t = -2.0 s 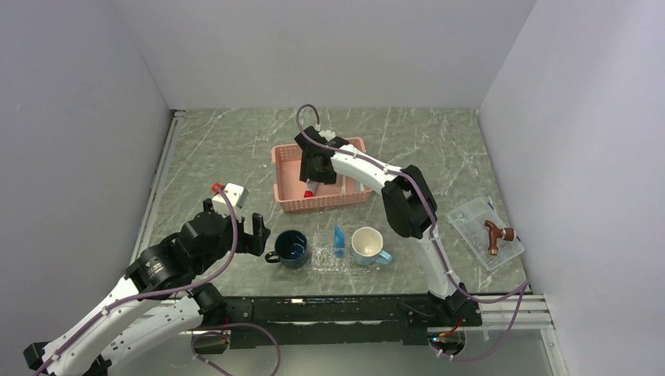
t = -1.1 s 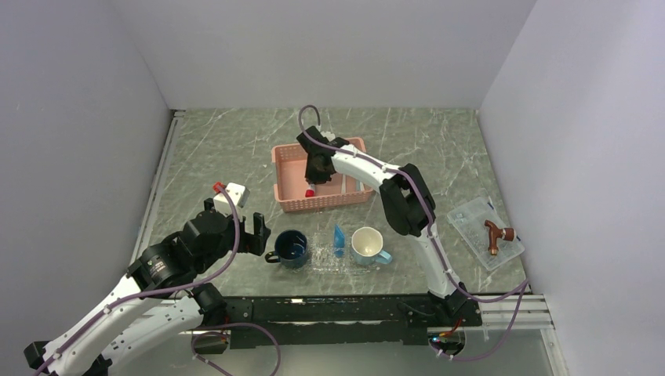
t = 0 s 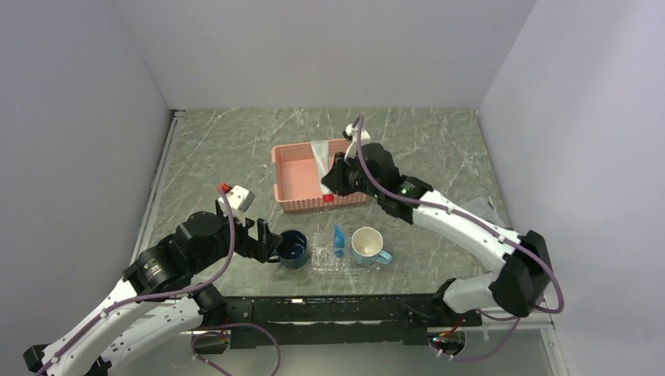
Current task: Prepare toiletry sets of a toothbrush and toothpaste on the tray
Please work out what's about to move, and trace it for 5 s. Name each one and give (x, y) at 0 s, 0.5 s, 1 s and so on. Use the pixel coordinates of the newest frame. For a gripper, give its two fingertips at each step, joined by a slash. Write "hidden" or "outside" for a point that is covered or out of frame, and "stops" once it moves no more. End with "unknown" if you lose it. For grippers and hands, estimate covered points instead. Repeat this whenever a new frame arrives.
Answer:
white toothpaste tube with red cap: (323, 168) (321, 207) (317, 244) (308, 255) (305, 253) (303, 253) (302, 253) (305, 251) (308, 239) (314, 233) (319, 232)
robot's left gripper: (254, 222)/(281, 236) (262, 213)/(288, 226) (278, 220)/(302, 232) (289, 235)/(309, 246) (291, 245)/(305, 254) (295, 251)/(298, 253) (298, 252)/(298, 252) (298, 242)/(298, 242) (304, 232)/(304, 232) (308, 225)/(308, 225) (316, 224)/(316, 224)
robot's right gripper: (323, 180)/(326, 179) (325, 221)/(328, 218) (325, 256)/(326, 253) (319, 265)/(321, 261) (316, 265)/(318, 261) (315, 267)/(317, 263) (313, 271)/(324, 251) (332, 250)/(352, 232) (356, 228)/(379, 221) (364, 233)/(388, 229) (373, 234)/(397, 233)

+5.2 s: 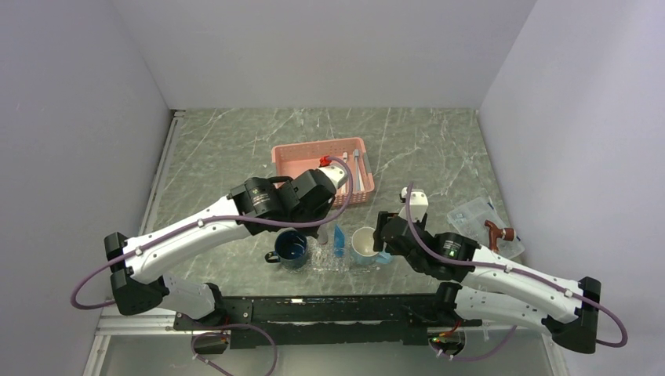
robot's left gripper: (317, 224)/(317, 224) (321, 225)/(321, 225) (325, 224)/(325, 224) (324, 229)/(324, 229) (324, 232)/(324, 232) (326, 234)/(326, 234) (326, 235)/(326, 235) (325, 233)/(329, 236) (320, 229)/(331, 237) (312, 216)/(331, 228) (281, 198)/(310, 214)
robot's right gripper: (376, 233)/(400, 233) (380, 231)/(403, 232) (381, 231)/(405, 232) (381, 232)/(405, 233) (381, 233)/(404, 234) (380, 234)/(403, 235) (380, 234)/(403, 235) (379, 235)/(403, 236) (379, 235)/(403, 235) (370, 223)/(395, 221) (356, 192)/(381, 190)

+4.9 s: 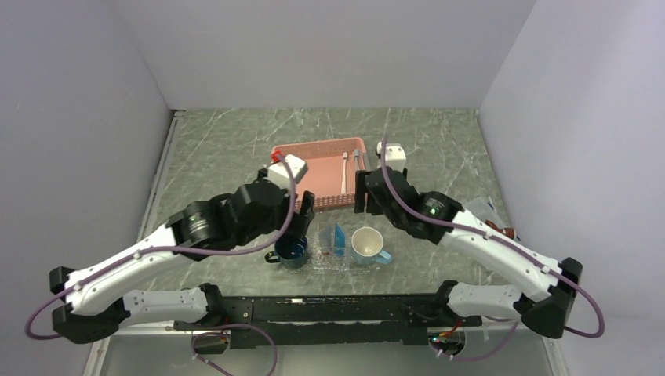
white toothbrush: (344, 172) (344, 172) (344, 172) (344, 172) (344, 172) (344, 172) (343, 172) (338, 165) (335, 164) (332, 166) (323, 191)
robot's left gripper: (286, 199)/(313, 214) (257, 211)/(288, 228) (243, 221)/(274, 237) (230, 218)/(262, 231) (229, 218)/(261, 230) (229, 218)/(261, 230) (229, 218)/(262, 230) (230, 218)/(262, 230) (239, 220)/(270, 233) (271, 219)/(297, 235) (296, 218)/(314, 239)
robot's right gripper: (357, 195)/(382, 193) (342, 180)/(362, 177) (335, 178)/(349, 176) (339, 184)/(352, 182) (339, 188)/(348, 187) (342, 188)/(345, 187) (341, 188)/(344, 187) (338, 173)/(341, 173) (334, 169)/(337, 168) (333, 184)/(336, 183) (325, 211)/(327, 209)

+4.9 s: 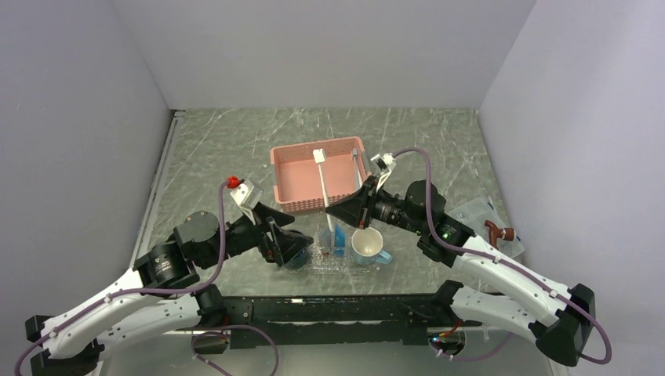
white toothbrush: (324, 189) (317, 211) (312, 218) (308, 224) (308, 231) (311, 244) (312, 259) (304, 277) (302, 281) stops
robot's left gripper: (294, 218)/(312, 238) (307, 219)/(319, 240) (313, 221)/(317, 236) (315, 227)/(316, 234) (314, 233)/(314, 233) (314, 248)/(314, 249) (310, 272)/(310, 273) (305, 285)/(305, 285) stops
robot's right gripper: (326, 208)/(328, 206) (320, 231)/(320, 229) (316, 242)/(316, 239) (312, 247)/(311, 244) (309, 252)/(309, 245) (320, 255)/(324, 240) (329, 265)/(332, 244) (323, 273)/(324, 251) (320, 273)/(320, 260) (318, 270)/(319, 261) (317, 268)/(317, 263)

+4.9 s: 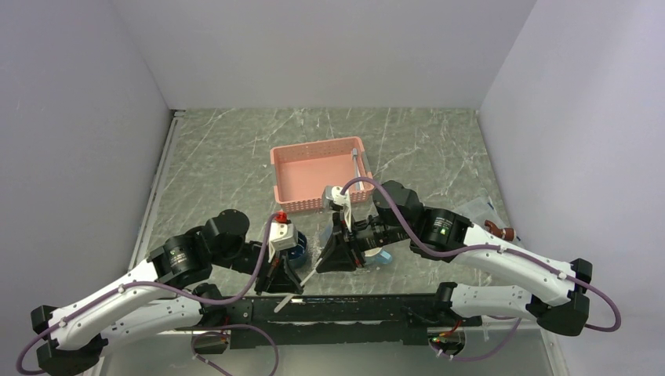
white toothbrush: (300, 283) (315, 270) (335, 250) (351, 236) (352, 235) (351, 237) (352, 241) (352, 244) (352, 246) stops
robot's left gripper: (303, 289)/(303, 289) (298, 260)/(302, 289) (279, 235)/(295, 263) (267, 223)/(289, 246) (264, 217)/(288, 236) stops
robot's right gripper: (317, 268)/(317, 263) (321, 266)/(322, 261) (342, 242)/(344, 237) (354, 230)/(358, 226) (352, 226)/(356, 223) (354, 226)/(358, 223) (351, 239)/(355, 235) (352, 242)/(356, 238) (348, 245)/(352, 241) stops

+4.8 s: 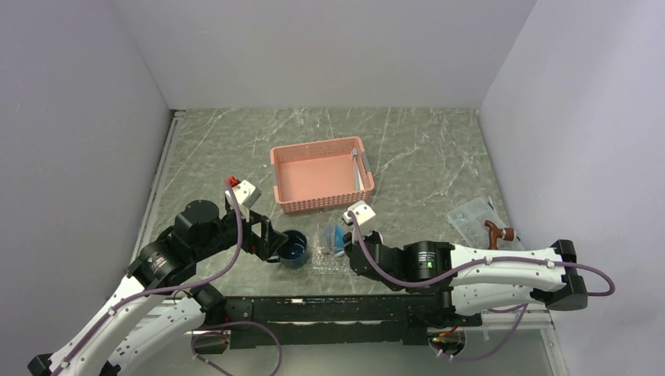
white toothbrush: (351, 249) (350, 252) (348, 255) (347, 258) (345, 260) stops
robot's right gripper: (347, 248)/(351, 245) (346, 248)/(350, 245) (345, 250)/(349, 247) (345, 253)/(350, 251) (345, 256)/(352, 252) (346, 251)/(356, 245) (356, 216)/(369, 211) (355, 191)/(367, 188) (345, 180)/(356, 177) (340, 182)/(354, 178) (346, 184)/(361, 180)

